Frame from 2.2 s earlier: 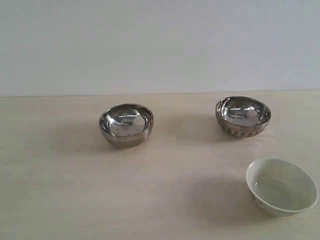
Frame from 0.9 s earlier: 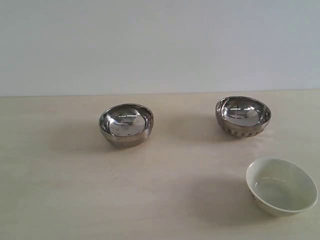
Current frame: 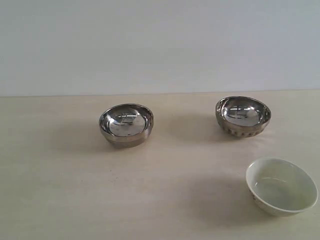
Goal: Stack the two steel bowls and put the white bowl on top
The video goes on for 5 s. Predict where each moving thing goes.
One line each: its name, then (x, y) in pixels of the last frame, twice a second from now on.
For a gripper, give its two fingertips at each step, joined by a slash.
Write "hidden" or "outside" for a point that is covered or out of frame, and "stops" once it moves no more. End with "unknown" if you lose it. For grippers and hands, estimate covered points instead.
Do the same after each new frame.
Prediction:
smooth steel bowl: (126, 125) (126, 125) (126, 125) (126, 125) (126, 125) (126, 125) (126, 125) (125, 126) (131, 120) (157, 140) (171, 157)
robot's right gripper: outside outside (161, 35)/(208, 42) (137, 71)/(177, 75) (120, 89)/(159, 94) (125, 120)/(161, 124) (132, 125)/(157, 128) (145, 128)/(146, 128) (155, 112)/(156, 112) (183, 128)/(184, 128) (196, 150)/(198, 150)

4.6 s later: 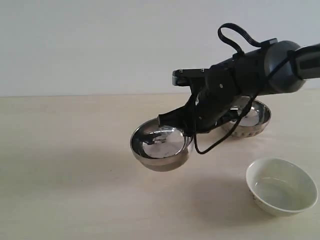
smooth steel bowl: (162, 145) (173, 160) (173, 159) (174, 159) (176, 160) stops
ribbed steel bowl: (243, 116) (243, 116) (243, 116) (243, 116) (243, 116) (243, 116) (243, 116) (242, 118) (236, 118) (215, 118) (193, 117)
robot's right gripper: (185, 132)/(186, 132) (196, 150)/(197, 150) (196, 149)/(197, 149) (196, 149)/(197, 149) (186, 149)/(207, 149) (216, 102)/(237, 103) (268, 114)/(290, 117) (256, 121)/(276, 126) (262, 124)/(264, 125) (263, 110)/(264, 110) (228, 109)/(229, 109)

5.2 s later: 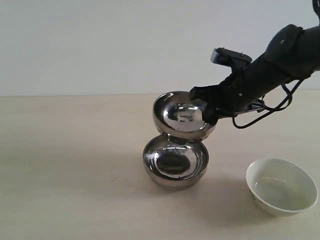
smooth steel bowl: (176, 160) (176, 160) (176, 160) (176, 160) (176, 160) (177, 160) (179, 159) (181, 158) stops
ribbed steel bowl: (185, 117) (179, 129) (173, 140) (173, 144) (174, 147) (174, 149) (178, 149) (180, 149) stops
robot's right gripper: (205, 117)/(205, 117) (197, 133)/(197, 133) (196, 136)/(197, 136) (194, 138)/(195, 138) (195, 138)/(196, 138) (195, 142)/(196, 142) (184, 142)/(204, 141) (182, 124)/(204, 124) (195, 125)/(195, 125) (199, 138)/(199, 138) (196, 120)/(196, 120)

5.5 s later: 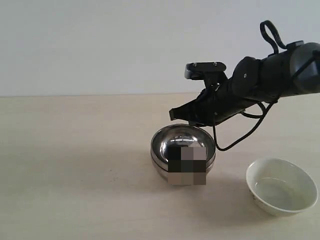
white ceramic bowl: (282, 187) (282, 187) (282, 187) (282, 187) (282, 187) (276, 183) (263, 165) (249, 132) (197, 113) (186, 136) (184, 139)
robot's right gripper: (191, 122)/(191, 122) (190, 107)/(191, 107) (229, 93)/(230, 93) (287, 158)/(317, 158) (286, 177)/(309, 177) (285, 186)/(301, 187) (291, 182)/(292, 182) (267, 139)/(267, 139) (215, 120)/(215, 120) (204, 138)/(204, 138) (202, 142)/(202, 142)

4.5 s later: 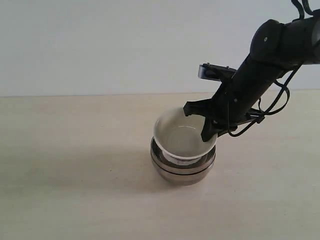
white ceramic bowl: (186, 136) (184, 139) (183, 140) (181, 144) (181, 144) (181, 145) stops
robot's right gripper: (204, 138)/(204, 138) (202, 142)/(202, 142) (202, 141)/(202, 141) (184, 134)/(203, 136) (177, 114)/(195, 116) (186, 113)/(186, 113) (196, 126)/(196, 126) (192, 125)/(192, 125) (175, 117)/(176, 117) (171, 119)/(171, 119) (174, 87)/(174, 87)

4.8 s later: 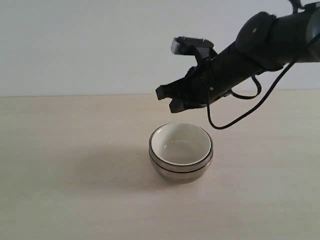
robot's right gripper: (172, 110)/(172, 110) (198, 57)/(198, 57) outside outside outside outside outside outside outside outside outside

